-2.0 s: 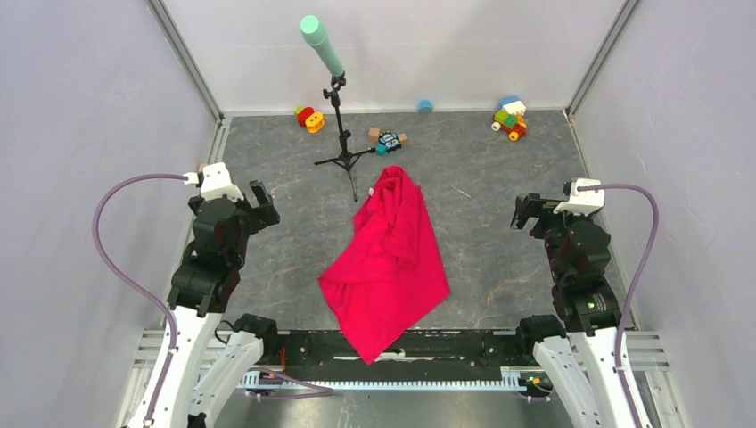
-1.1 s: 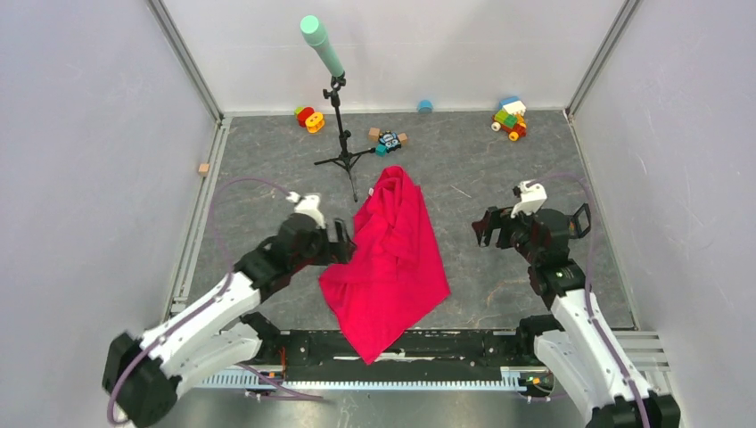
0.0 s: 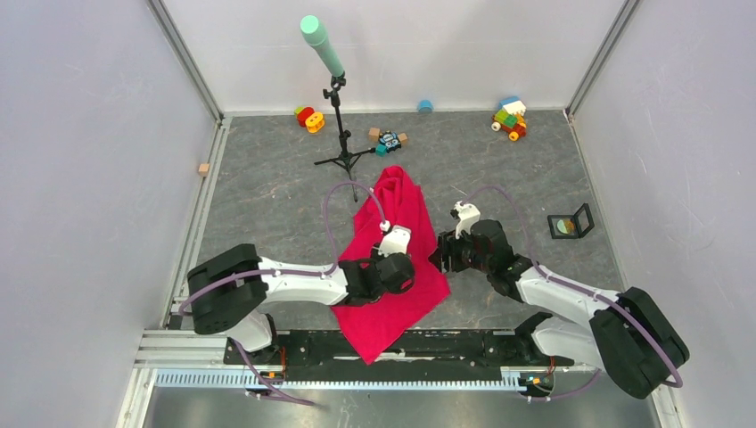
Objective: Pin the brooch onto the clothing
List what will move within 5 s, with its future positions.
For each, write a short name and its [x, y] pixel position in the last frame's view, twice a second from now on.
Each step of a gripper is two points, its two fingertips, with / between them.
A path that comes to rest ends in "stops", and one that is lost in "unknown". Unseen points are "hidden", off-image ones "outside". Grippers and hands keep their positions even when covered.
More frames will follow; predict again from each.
red T-shirt: [386, 266] [386, 266] [386, 266] [386, 266] [384, 263] [378, 253] [359, 186] [381, 128] [392, 175] [381, 108] [394, 192]
robot's left gripper: [385, 268]/[399, 273] [385, 268]/[395, 271] [387, 270]/[395, 272] [390, 274]/[390, 274] [383, 272]/[383, 272] [311, 208]/[311, 208] [222, 105]/[222, 105] [165, 65]/[165, 65] [251, 76]/[251, 76] [234, 51]/[234, 51] [264, 192]/[265, 192]
robot's right gripper: [430, 257]/[446, 250] [433, 253]/[450, 247] [424, 258]/[440, 251] [411, 254]/[428, 246] [399, 251]/[406, 247] [430, 188]/[430, 187] [503, 68]/[503, 68] [564, 41]/[564, 41] [516, 51]/[516, 51] outside [530, 209]/[533, 209]

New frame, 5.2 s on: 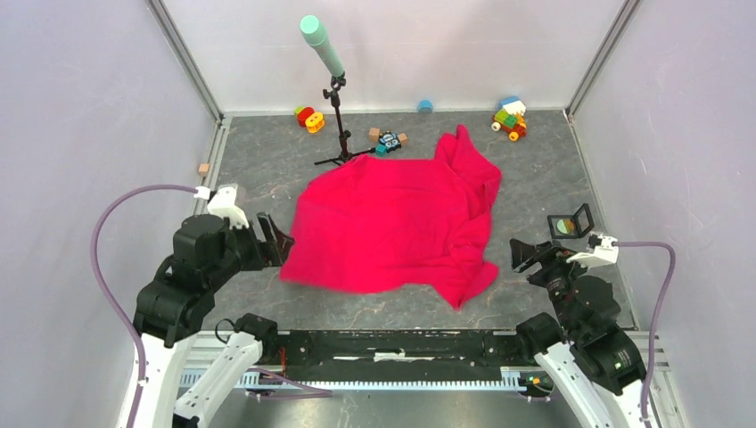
robot's left gripper: [262, 240]/[293, 237] [290, 235]/[321, 231] [315, 241]/[341, 232] [313, 257]/[339, 246] [305, 262]/[331, 250] [294, 266]/[320, 251] [293, 260]/[319, 245] [300, 252]/[326, 239] [309, 242]/[334, 230] [315, 235]/[340, 223] [317, 232]/[342, 221]
robot's right gripper: [513, 238]/[537, 246] [488, 223]/[521, 227] [458, 268]/[476, 263] [452, 263]/[467, 258] [480, 247]/[480, 247] [520, 251]/[526, 254] [502, 241]/[535, 253] [493, 285]/[513, 289] [490, 302]/[490, 302] [490, 312]/[490, 312] [470, 313]/[492, 313]

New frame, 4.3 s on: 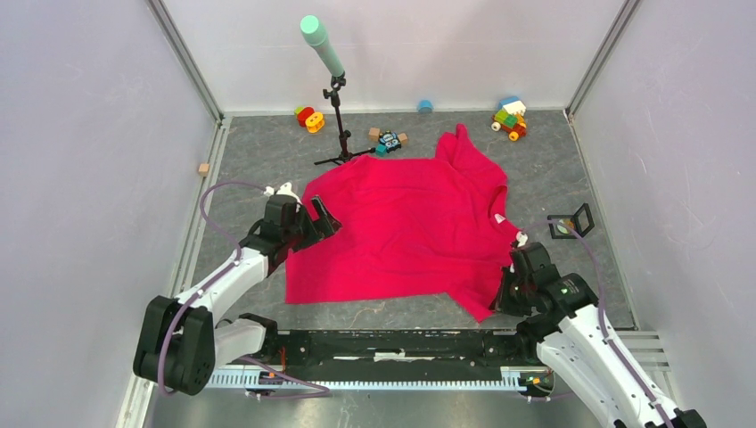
robot's left gripper: [314, 237]/[339, 225] [316, 234]/[341, 222] [325, 237]/[350, 228] [308, 262]/[333, 251] [301, 273]/[326, 259] [296, 283]/[320, 266] [299, 220]/[330, 211] [286, 210]/[320, 209] [276, 210]/[311, 208] stops
robot's right gripper: [491, 308]/[491, 308] [476, 319]/[486, 320] [469, 266]/[495, 265] [436, 264]/[456, 258] [434, 271]/[453, 266] [434, 281]/[455, 275] [445, 235]/[475, 227] [503, 220]/[534, 226] [542, 219]/[566, 230] [555, 211]/[578, 223] [556, 216]/[578, 229]

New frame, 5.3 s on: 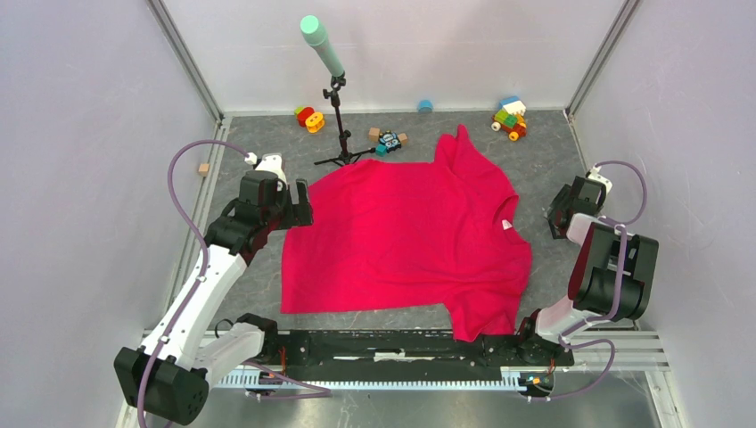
round brooch: hidden hidden hidden hidden hidden hidden hidden [481, 222] [454, 243] [418, 272] [406, 279]
robot's left gripper: [275, 212]/[309, 209] [276, 213]/[310, 210] [276, 213]/[310, 210] [277, 213]/[311, 210] [277, 213]/[311, 210] [277, 213]/[311, 210] [276, 213]/[311, 210] [276, 213]/[310, 210] [329, 233]/[359, 233] [370, 259]/[390, 255] [389, 270]/[401, 267]
robot's right gripper: [555, 215]/[572, 225] [555, 214]/[568, 221] [553, 214]/[563, 221] [548, 215]/[568, 226] [548, 210]/[569, 218] [548, 213]/[567, 219] [549, 213]/[563, 218] [521, 204]/[536, 207] [440, 252]/[451, 245] [408, 280]/[415, 267] [396, 283]/[403, 269]

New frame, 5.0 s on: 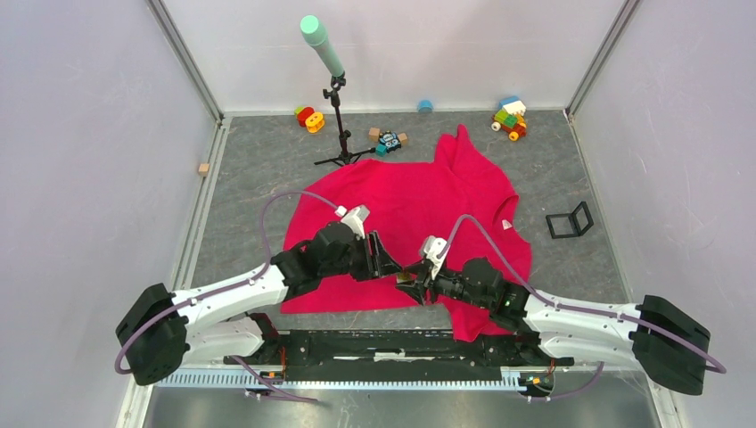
round brooch: [405, 279] [405, 279] [400, 280] [387, 269] [387, 276] [389, 278] [391, 273] [394, 248] [396, 250] stops
robot's left gripper: [391, 271]/[402, 269] [396, 276]/[401, 275] [401, 277]/[401, 277] [381, 261]/[381, 261] [385, 272]/[385, 272] [388, 273]/[388, 273] [378, 261]/[393, 276] [368, 259]/[387, 253] [376, 255]/[391, 243] [382, 253]/[392, 245] [389, 252]/[393, 248]
robot's right gripper: [396, 283]/[403, 269] [396, 284]/[403, 270] [395, 288]/[409, 263] [401, 265]/[411, 243] [397, 277]/[398, 264] [394, 277]/[394, 272] [393, 273]/[393, 273] [398, 246]/[398, 246] [397, 249]/[397, 249] stops

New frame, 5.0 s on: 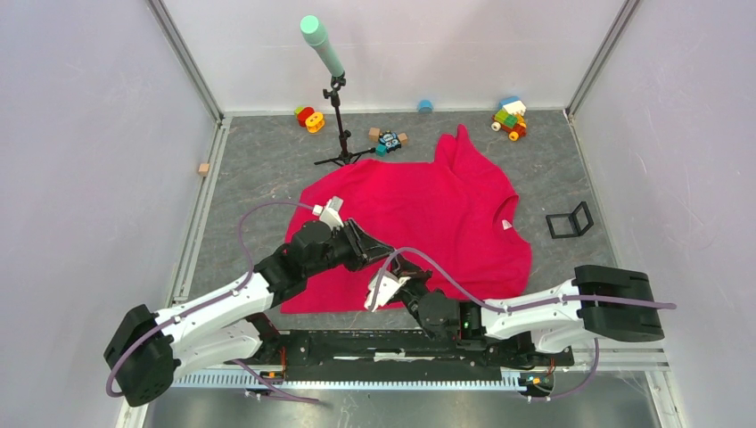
round brooch: [396, 254] [382, 241] [374, 242] [373, 254] [364, 236] [358, 224] [358, 223] [359, 223] [364, 223] [379, 255] [388, 285]
robot's left gripper: [389, 251]/[393, 248] [379, 239]/[379, 239] [369, 236]/[369, 236] [370, 256]/[370, 256] [363, 237]/[363, 237] [355, 224]/[355, 224] [356, 223]/[356, 223] [356, 224]/[356, 224] [352, 224]/[364, 231] [359, 241]/[379, 256] [377, 278]/[387, 295]
robot's right gripper: [393, 252]/[393, 252] [384, 275]/[403, 251] [396, 253]/[414, 227] [390, 270]/[390, 253] [389, 261]/[390, 251] [380, 243]/[379, 237] [365, 230]/[365, 226] [361, 227]/[361, 225] [366, 225]/[366, 225] [383, 254]/[383, 253] [394, 286]/[394, 286]

